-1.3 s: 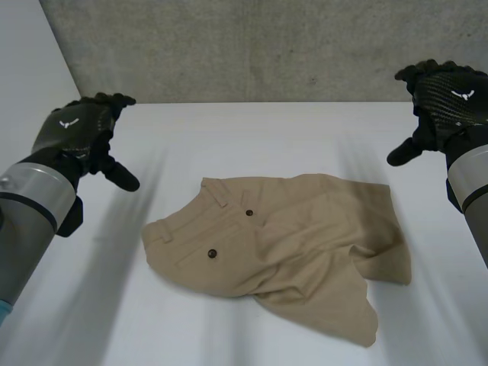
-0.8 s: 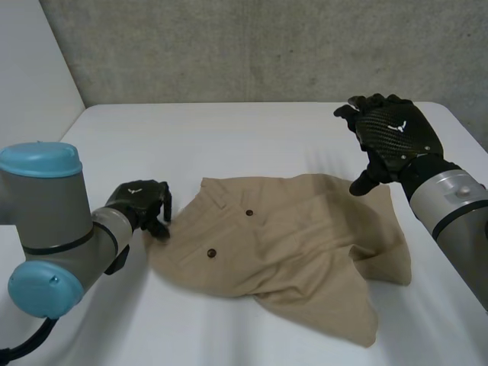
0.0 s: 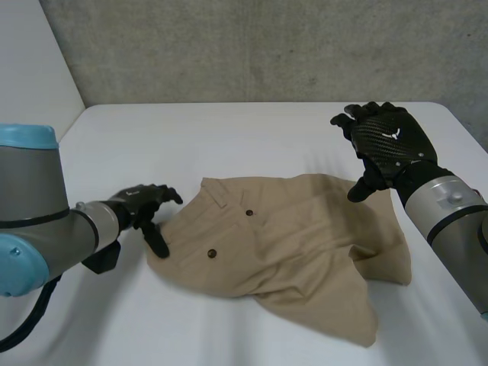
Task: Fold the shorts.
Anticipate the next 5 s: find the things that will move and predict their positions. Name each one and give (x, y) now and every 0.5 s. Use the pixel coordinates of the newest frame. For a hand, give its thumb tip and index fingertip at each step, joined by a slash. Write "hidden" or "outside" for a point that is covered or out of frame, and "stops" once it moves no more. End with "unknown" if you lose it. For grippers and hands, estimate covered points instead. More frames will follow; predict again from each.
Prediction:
khaki shorts: (286, 244) (193, 215) (183, 211) (212, 224) (213, 227) (206, 210) (215, 189) (225, 174) (226, 179) stops
left robot hand: (165, 254)/(181, 202) (78, 158)/(80, 130) (173, 177)/(181, 153) (300, 248)/(326, 189) (173, 233)/(190, 170) (148, 197)/(156, 168) (161, 192)/(167, 155) (169, 197)/(174, 147) (152, 213)/(161, 170) (152, 214)/(162, 180) (164, 204)/(172, 181)
right robot hand: (351, 197)/(332, 122) (350, 200)/(331, 125) (378, 192)/(370, 117) (402, 182)/(400, 108) (342, 251)/(316, 188) (318, 212)/(301, 181) (309, 197)/(290, 167) (303, 198)/(280, 163) (309, 212)/(293, 183) (311, 218)/(298, 191) (310, 217)/(298, 191)

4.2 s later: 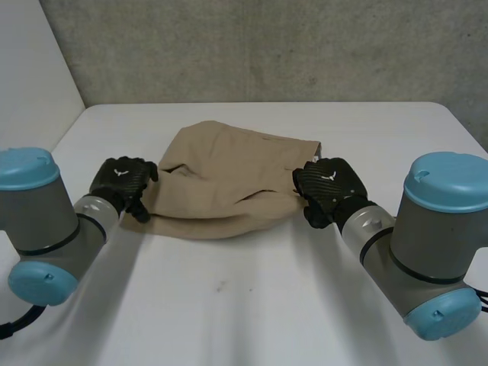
khaki shorts: (226, 181) (226, 181) (226, 181) (213, 82) (212, 206) (197, 67) (231, 128) (253, 214) (267, 246) (267, 191) (265, 201)
left robot hand: (145, 220)/(156, 179) (157, 210)/(166, 180) (169, 201)/(175, 181) (42, 4)/(50, 0) (118, 63)/(120, 42) outside (172, 211)/(180, 188) (159, 292)/(173, 270) (165, 263)/(181, 242) (194, 153)/(204, 135) (188, 161)/(204, 98)
right robot hand: (311, 218)/(298, 191) (311, 218)/(298, 191) (310, 217)/(297, 191) (357, 32)/(355, 11) (343, 78)/(333, 46) outside (326, 202)/(310, 172) (360, 265)/(335, 236) (385, 271)/(354, 242) (337, 164)/(325, 137) (350, 172)/(337, 104)

